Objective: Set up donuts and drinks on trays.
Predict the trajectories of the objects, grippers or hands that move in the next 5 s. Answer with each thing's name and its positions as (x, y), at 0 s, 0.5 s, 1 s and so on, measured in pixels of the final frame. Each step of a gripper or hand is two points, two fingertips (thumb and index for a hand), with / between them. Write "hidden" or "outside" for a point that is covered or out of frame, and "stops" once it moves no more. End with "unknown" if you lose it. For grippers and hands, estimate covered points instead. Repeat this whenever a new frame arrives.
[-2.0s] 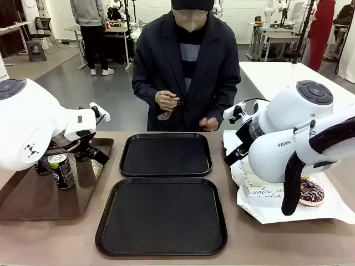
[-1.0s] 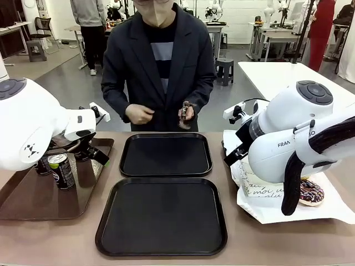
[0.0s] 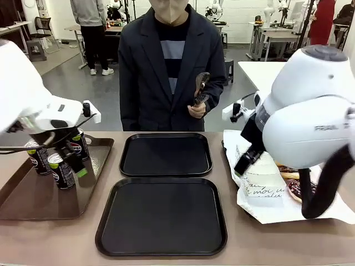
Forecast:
metal tongs: (201, 90) (199, 94) (194, 94) (187, 91) (189, 93) (190, 94) (212, 101) (247, 112) (283, 123) (296, 131) (293, 130)
hand on the right: (189, 107)/(192, 108) (191, 108)/(194, 110) (187, 108)/(191, 110) (182, 106)/(185, 109) (184, 107)/(187, 110) (185, 108)/(188, 111) (207, 111)/(212, 114) (243, 115)/(252, 118) (279, 118)/(291, 123) (294, 123)/(305, 130) (292, 121)/(301, 127)
robot's left gripper: (83, 173)/(70, 156) (63, 177)/(52, 156) (67, 163)/(58, 149) (24, 123)/(39, 130) outside outside outside outside outside outside outside
robot's right gripper: (256, 158)/(238, 175) (285, 183)/(270, 204) (278, 174)/(265, 182) (320, 185)/(327, 170) outside outside stops

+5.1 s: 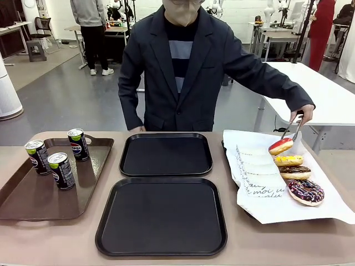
black Pepsi can: (39, 157) (39, 157) (39, 157) (39, 157) (39, 157) (39, 157) (39, 157) (39, 157) (36, 156) (28, 152) (19, 148)
metal tongs: (292, 130) (285, 115) (269, 108) (253, 102) (227, 104) (199, 108) (192, 105) (210, 96) (212, 96) (203, 96) (195, 95)
red glazed donut: (281, 146) (288, 117) (268, 107) (249, 97) (217, 101) (181, 110) (165, 120) (180, 138) (191, 155) stops
white paper box with script: (254, 154) (254, 154) (230, 143) (206, 132) (187, 128) (170, 126) (165, 129) (180, 147) (191, 161) stops
hand on the left: (145, 130)/(139, 134) (186, 116)/(185, 120) (188, 119)/(187, 126) (189, 122)/(189, 132) (176, 119)/(176, 128) (159, 115)/(160, 123) (154, 118)/(154, 125) (168, 136)/(169, 144) (179, 152)/(180, 160) outside outside
hand on the right: (291, 121)/(301, 126) (278, 112)/(289, 114) (265, 110)/(270, 114) (251, 108)/(251, 114) (232, 107)/(231, 113) (211, 106)/(212, 112) (201, 106)/(202, 112) (208, 105)/(207, 112) (207, 104)/(206, 112) (200, 105)/(198, 112) (193, 105)/(190, 112)
robot's left gripper: outside (25, 126)/outside (34, 135)/(8, 136) (35, 131)/(9, 133) (45, 126)/(19, 125) (45, 137)/(19, 135) (48, 144)/(22, 143) (51, 150)/(25, 149) (42, 154)/(39, 154) (41, 154)/(40, 154) (28, 143)/(11, 142)

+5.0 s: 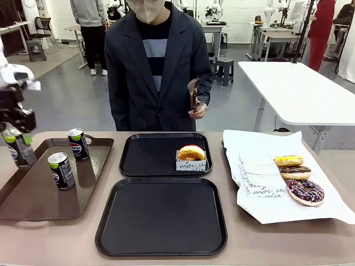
black Pepsi can: (19, 148) (1, 146) (1, 148) (39, 132) (79, 123) (125, 124) (98, 148) (72, 172) (57, 182) (49, 187) (71, 171)
metal tongs: (195, 95) (196, 95) (207, 98) (260, 117) (292, 133) (292, 143) (283, 129) (274, 115) (259, 105) (230, 98) (193, 96)
yellow glazed donut: (288, 161) (288, 161) (288, 161) (288, 161) (288, 161) (287, 161) (282, 140) (277, 120) (257, 105) (220, 94) (175, 93)
white paper box with script: (257, 163) (257, 163) (257, 163) (257, 163) (257, 163) (257, 163) (257, 163) (257, 163) (225, 136) (184, 120) (155, 118)
hand on the left: outside outside outside outside outside (151, 129)/(144, 131) (194, 137)/(194, 141) (237, 145)/(244, 151) (210, 124)/(214, 132) (175, 110)/(174, 120) (147, 108)/(144, 117)
hand on the right: (193, 105)/(190, 112) (194, 105)/(190, 112) (202, 107)/(202, 115) (251, 117)/(260, 123) (282, 127)/(296, 132) (286, 136)/(300, 141) (277, 124)/(288, 127) (267, 111)/(277, 113) (257, 105)/(260, 110) (236, 99)/(234, 106) (206, 97)/(205, 104)
robot's left gripper: (28, 143)/(11, 142) outside outside (29, 124)/(11, 121) (96, 114)/(79, 111) (135, 121)/(120, 118) (146, 135)/(133, 131) (86, 165)/(73, 158) (53, 183)/(41, 173) (54, 186)/(43, 176) (76, 170)/(64, 161)

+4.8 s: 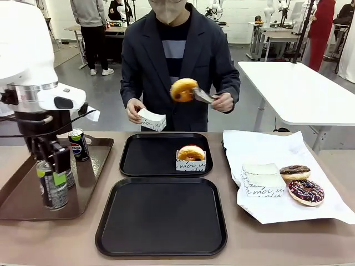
black Pepsi can: (52, 185) (100, 150) (85, 168) (70, 187) (62, 194) (64, 183) (67, 172) (106, 154) (137, 142) (136, 153) (135, 155)
metal tongs: (201, 95) (180, 97) (198, 93) (217, 89) (224, 86) (216, 85) (208, 84) (212, 86) (221, 91) (255, 113) (297, 145)
yellow glazed donut: (184, 90) (161, 98) (173, 114) (184, 130) (191, 139) stops
white paper box with script: (152, 120) (159, 115) (171, 127) (183, 138) (190, 145) stops
hand on the left: (145, 109)/(141, 119) (149, 106)/(150, 115) (160, 118)/(162, 126) (170, 130)/(174, 138) (177, 137)/(181, 145) outside outside outside outside outside outside
hand on the right: (214, 97)/(212, 104) (195, 98)/(195, 104) (207, 97)/(206, 103) (219, 96)/(217, 102) (223, 96)/(221, 101) (214, 97)/(212, 102) (206, 98)/(203, 104) (210, 99)/(207, 105) (220, 102)/(218, 108) (254, 112)/(263, 119) (287, 136)/(303, 140)
robot's left gripper: (59, 183)/(47, 173) (106, 148)/(94, 141) (133, 135)/(122, 130) (129, 154)/(119, 148) (35, 211)/(32, 199) (34, 207)/(30, 196) (66, 173)/(59, 163) (137, 137)/(127, 132) (143, 144)/(134, 138) (144, 153)/(131, 144) (146, 150)/(131, 139)

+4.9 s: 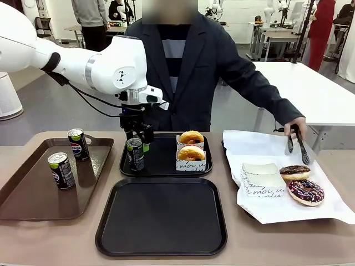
metal tongs: (297, 144) (296, 151) (292, 144) (281, 126) (252, 108) (249, 104) (245, 105) (239, 104) (219, 100) (198, 97) (190, 94)
chocolate glazed donut: (295, 173) (293, 172) (292, 158) (284, 134) (256, 107) (254, 102) (250, 102) (243, 100) (213, 97) (183, 95) (168, 96)
white paper box with script: (261, 173) (261, 173) (261, 173) (261, 173) (261, 173) (261, 173) (259, 171) (248, 158) (212, 141) (177, 124) (164, 114)
hand on the left: outside outside outside outside (151, 125)/(146, 128) (194, 114)/(196, 119) (238, 150)/(246, 154) (233, 147)/(239, 149) (199, 131)/(204, 135) (165, 114)/(168, 121) (151, 105)/(154, 113)
hand on the right: (287, 135)/(303, 139) (289, 142)/(303, 145) (286, 135)/(298, 138) (274, 119)/(284, 123) (247, 106)/(251, 115) (242, 105)/(246, 113) (239, 108)/(240, 115) (235, 107)/(235, 113) (222, 103)/(221, 110) (209, 99)/(207, 106) (204, 96)/(202, 104)
robot's left gripper: (146, 151)/(132, 141) (138, 146)/(121, 135) (115, 158)/(93, 151) (111, 161)/(89, 154) (112, 160)/(89, 153) (68, 162)/(45, 161) (39, 157)/(11, 154) (40, 156)/(12, 154) (59, 153)/(32, 149) (73, 152)/(45, 150) (75, 161)/(48, 158)

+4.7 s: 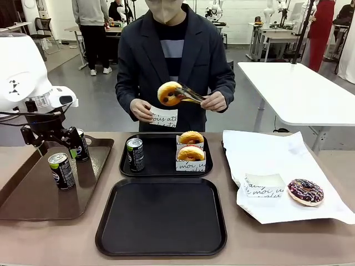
black Pepsi can: (62, 171) (62, 171) (62, 171) (47, 169) (33, 167) (21, 165) (18, 167) (24, 167) (75, 162) (115, 163) (138, 171)
metal tongs: (190, 95) (190, 94) (190, 92) (205, 92) (221, 92) (231, 93) (220, 96) (210, 97) (207, 96) (221, 106) (263, 136)
chocolate glazed donut: (171, 94) (167, 98) (163, 101) (174, 144) (185, 187) (194, 221) stops
white paper box with script: (163, 117) (164, 113) (165, 109) (176, 151) (186, 193) (194, 227) stops
hand on the left: (151, 107)/(154, 115) (151, 104)/(154, 112) (151, 101)/(155, 109) (160, 140)/(161, 154) (169, 179)/(167, 198) (173, 202)/(168, 224) (151, 162)/(146, 174) (133, 131)/(128, 134) outside outside outside
hand on the right: (204, 98)/(201, 104) (204, 95)/(202, 103) (205, 93)/(202, 103) (213, 95)/(212, 104) (222, 98)/(221, 106) (226, 100)/(226, 109) (216, 104)/(215, 112) (207, 107)/(205, 114) (205, 104)/(203, 113) (215, 108)/(219, 116) (248, 126)/(261, 132)
robot's left gripper: (73, 156)/(46, 153) (76, 163)/(49, 161) (73, 169)/(53, 166) (67, 168)/(60, 168) (66, 163)/(50, 161) (29, 163)/(11, 158) (23, 162)/(4, 156) (24, 163)/(5, 157) (79, 158)/(62, 152) (131, 163)/(116, 155) (152, 169)/(138, 160)

